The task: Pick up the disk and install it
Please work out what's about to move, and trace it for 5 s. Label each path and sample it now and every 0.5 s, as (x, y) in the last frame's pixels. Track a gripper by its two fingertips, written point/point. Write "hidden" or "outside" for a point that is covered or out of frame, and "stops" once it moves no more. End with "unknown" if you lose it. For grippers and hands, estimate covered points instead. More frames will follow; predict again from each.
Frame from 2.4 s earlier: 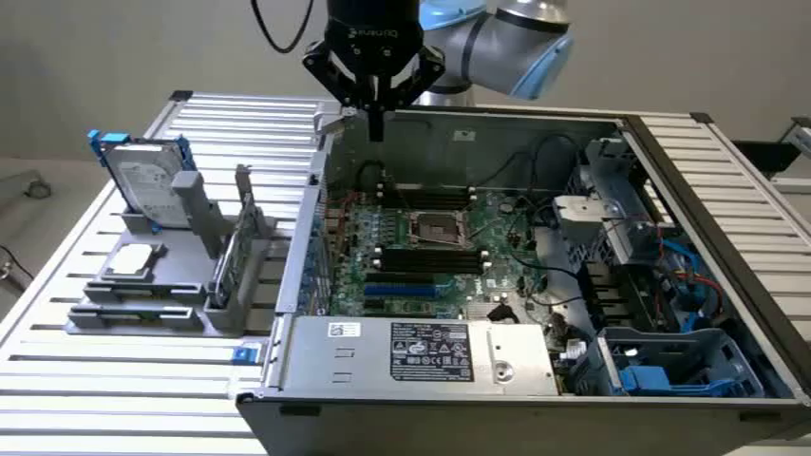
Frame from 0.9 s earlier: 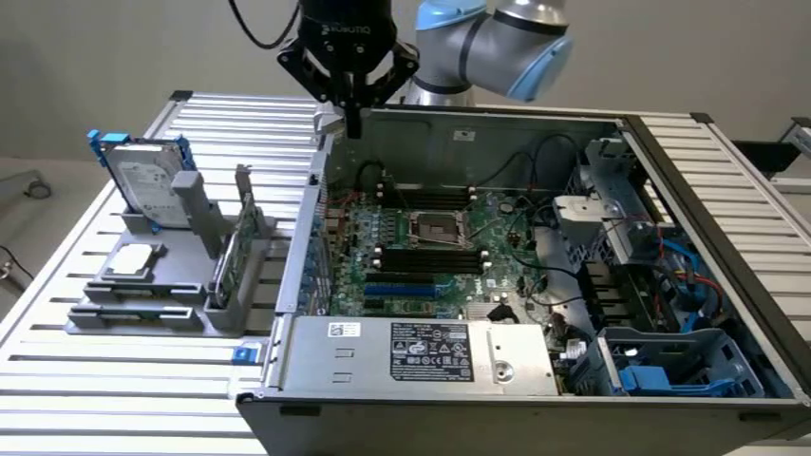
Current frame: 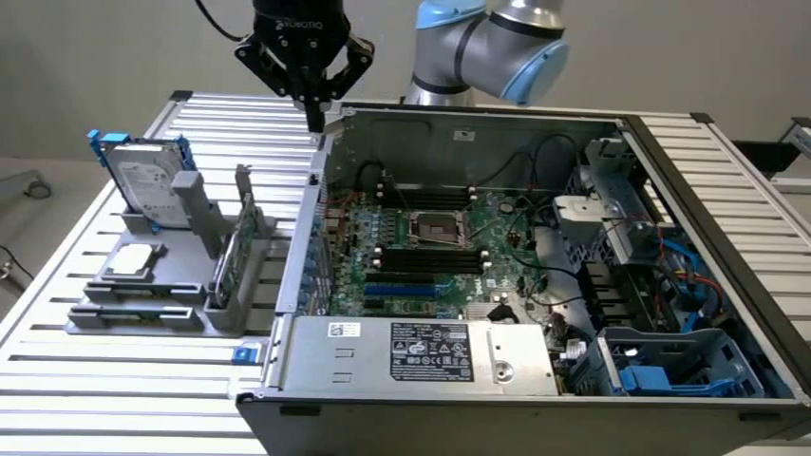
gripper: (318, 128)/(318, 128) (299, 127)/(298, 127) (280, 125)/(279, 125) (260, 122)/(260, 122) (240, 120)/(239, 120) (220, 119)/(219, 119) (200, 118)/(199, 118) (182, 114)/(181, 114) (165, 109)/(164, 109) (148, 107)/(147, 107) (132, 108)/(132, 108)

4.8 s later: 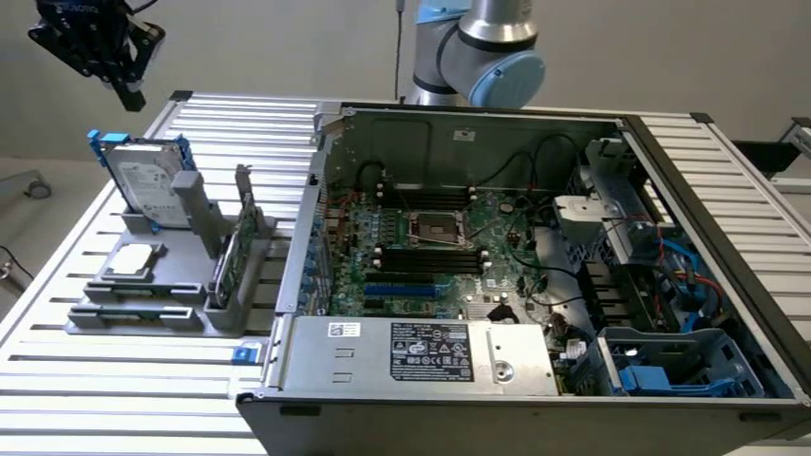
gripper: (138, 107)/(137, 107) (125, 110)/(125, 110) (113, 111)/(113, 111) stops

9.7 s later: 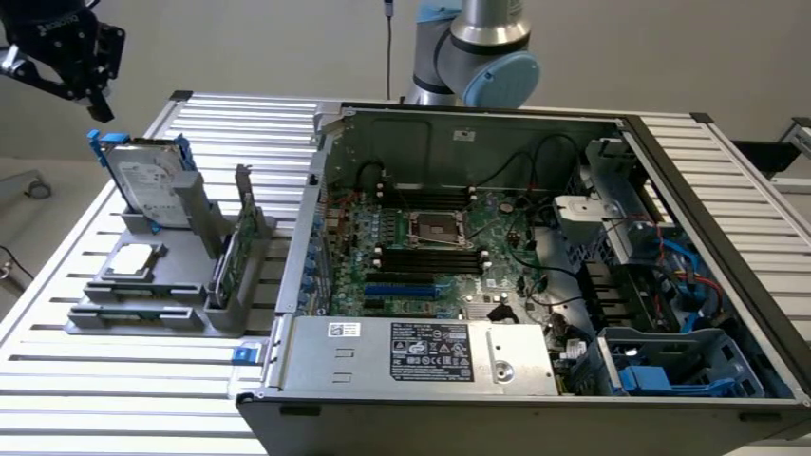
gripper: (104, 119)/(104, 119) (103, 119)/(103, 119) (103, 119)/(102, 120) (102, 120)/(102, 120) (102, 120)/(102, 120) (102, 120)/(102, 121) (102, 121)/(102, 121) (104, 119)/(102, 123) (109, 117)/(101, 130) (114, 119)/(103, 139) (118, 125)/(107, 146)

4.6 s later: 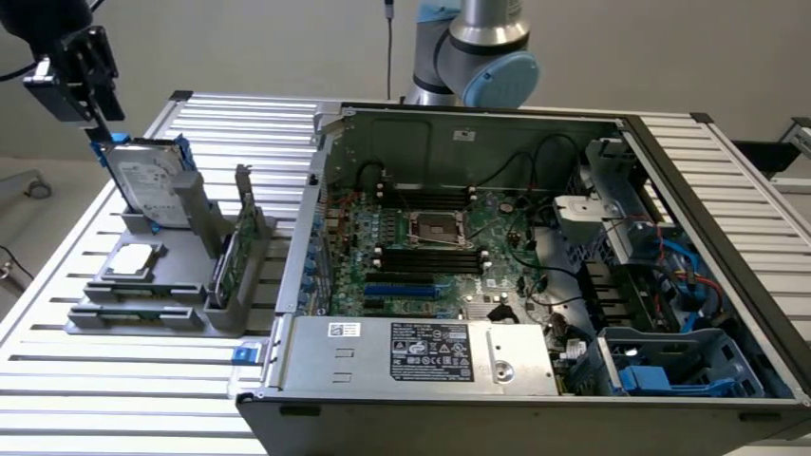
gripper: (115, 120)/(104, 141) (118, 126)/(107, 147) (122, 132)/(111, 153) (125, 138)/(113, 159) (128, 143)/(117, 164) (131, 149)/(120, 170) (134, 154)/(123, 175) stops

